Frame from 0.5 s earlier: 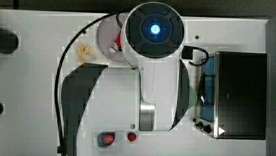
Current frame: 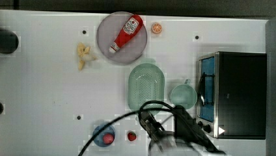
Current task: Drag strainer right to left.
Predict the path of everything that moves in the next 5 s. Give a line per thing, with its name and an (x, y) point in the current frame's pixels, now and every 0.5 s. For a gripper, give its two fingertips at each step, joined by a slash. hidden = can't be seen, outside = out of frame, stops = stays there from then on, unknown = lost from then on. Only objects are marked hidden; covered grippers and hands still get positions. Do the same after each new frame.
green oval strainer: (146, 88) (146, 88) (146, 88) (146, 88) (145, 88) (142, 88) (130, 89) (118, 89) (102, 89) (97, 90) (86, 89)
gripper: (169, 147)/(148, 120) (161, 113)/(141, 88) (153, 104)/(142, 85) (147, 99)/(143, 81) (139, 103)/(137, 86) (134, 103)/(132, 86) (125, 101)/(123, 84) (109, 101)/(108, 84) (95, 104)/(94, 87) (87, 102)/(86, 85) (77, 100)/(77, 83)

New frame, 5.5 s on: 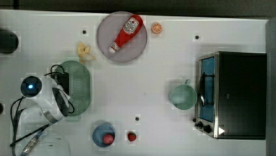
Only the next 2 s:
green oval strainer: (72, 88) (58, 89) (54, 89) (58, 90) (61, 90)
gripper: (62, 99)/(62, 82) (55, 102)/(54, 85) (51, 100)/(51, 83) (64, 100)/(62, 82) (60, 83)/(48, 61)

